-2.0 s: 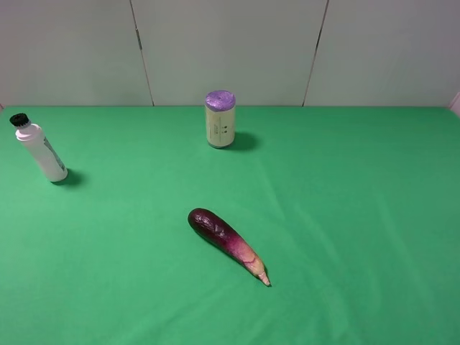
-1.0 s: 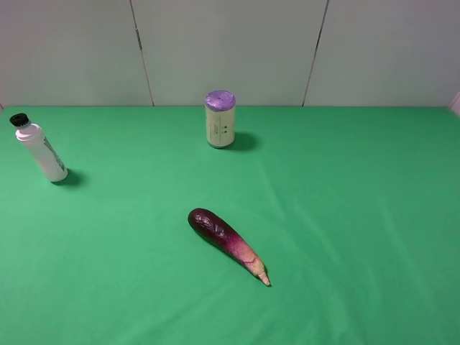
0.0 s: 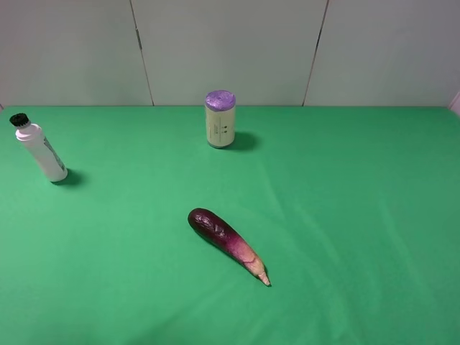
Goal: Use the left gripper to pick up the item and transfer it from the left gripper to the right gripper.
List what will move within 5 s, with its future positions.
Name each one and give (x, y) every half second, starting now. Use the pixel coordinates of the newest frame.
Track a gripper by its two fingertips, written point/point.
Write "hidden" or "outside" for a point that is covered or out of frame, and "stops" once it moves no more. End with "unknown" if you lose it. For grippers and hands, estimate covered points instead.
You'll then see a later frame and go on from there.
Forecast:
white bottle with black cap: (41, 149) (41, 149) (41, 149) (41, 149) (41, 149) (41, 149) (41, 149) (42, 149) (42, 141) (37, 121) (59, 103)
left gripper: outside outside outside (29, 99)/(0, 108) (49, 119)/(0, 127) (63, 133)/(2, 141) (71, 141)/(13, 148) (61, 143)/(23, 148) (52, 135)/(26, 139) (48, 113)/(20, 118) (69, 92)/(42, 101)

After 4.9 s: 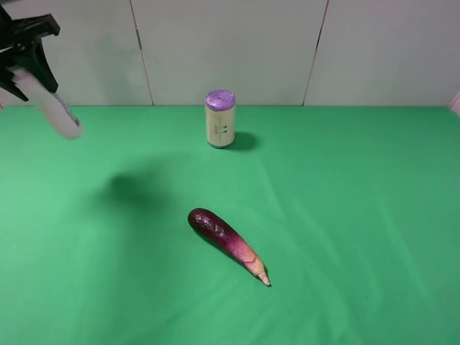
white bottle with black cap: (45, 101) (104, 109) (158, 111) (196, 110) (222, 119) (245, 123) (249, 124) (252, 124) (262, 114) (269, 111) (271, 111)
left gripper: (55, 91)/(27, 100) (115, 98)/(87, 106) (168, 99)/(139, 107) (205, 94)/(177, 107) (228, 100)/(202, 117) (248, 101)/(224, 123) (251, 101)/(227, 125) (254, 100)/(229, 125) (263, 88)/(239, 116) (268, 82)/(244, 112) (270, 81)/(246, 111)
right gripper: outside outside outside outside outside outside (378, 161)/(423, 193) (333, 138)/(372, 162) (326, 115)/(358, 139) (304, 102)/(328, 143) (293, 92)/(309, 141)

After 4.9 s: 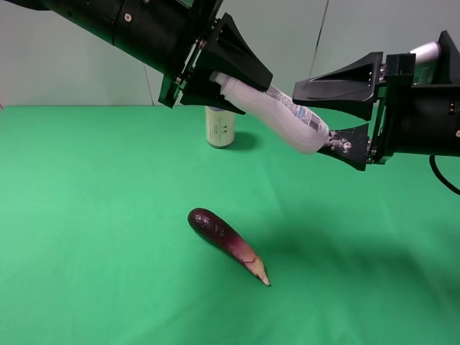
white bottle with black cap: (270, 111) (276, 108) (281, 100) (281, 100) (280, 101) (279, 103) (279, 105) (278, 107) stops
left gripper: (269, 83)/(244, 112) (274, 77)/(250, 108) (278, 68)/(255, 102) (278, 67)/(255, 101) (277, 68)/(254, 102) (280, 66)/(252, 105) (283, 63)/(250, 109) (286, 60)/(248, 113) (282, 58)/(243, 113) (277, 56)/(238, 112) (234, 39)/(200, 93)
right gripper: (294, 93)/(315, 142) (291, 91)/(292, 139) (291, 91)/(291, 137) (292, 94)/(291, 133) (293, 97)/(290, 129) (292, 101)/(290, 129) (291, 104)/(290, 129) (291, 107)/(290, 129) stops

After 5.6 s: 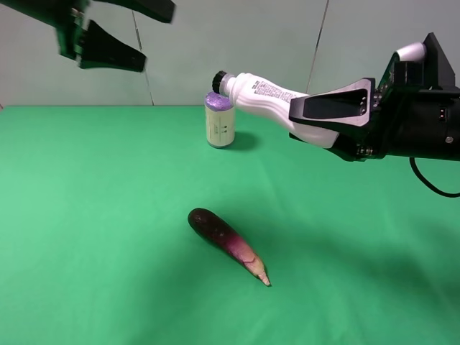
white bottle with black cap: (278, 109) (278, 109) (278, 109) (278, 109) (278, 109) (278, 111) (277, 113) (277, 118) (283, 134) (314, 151) (354, 157)
right gripper: (290, 109)/(290, 130) (290, 109)/(290, 130) (290, 109)/(290, 130) (290, 109)/(290, 130) (290, 110)/(290, 130) (290, 112)/(290, 131) (290, 114)/(290, 133) (289, 120)/(290, 137) (291, 135)/(295, 148) (311, 153)/(317, 151) (349, 155)/(356, 147)

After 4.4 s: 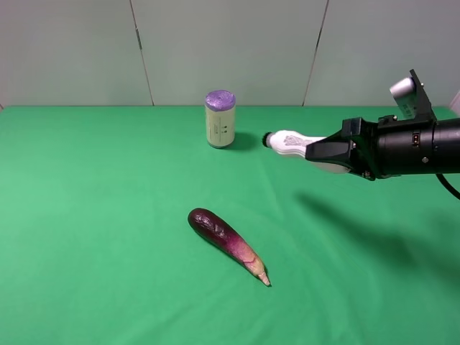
white bottle with black cap: (308, 150) (353, 156) (362, 164) (356, 175) (356, 179) (382, 225) (384, 228) stops
right gripper: (306, 152)/(312, 152) (348, 154)/(355, 146) (354, 162)/(362, 155) (350, 177)/(359, 167) (349, 183)/(359, 171) (339, 182)/(361, 164) (338, 182)/(362, 164) (341, 177)/(364, 160) (359, 170)/(391, 149) (403, 181)/(439, 148) outside

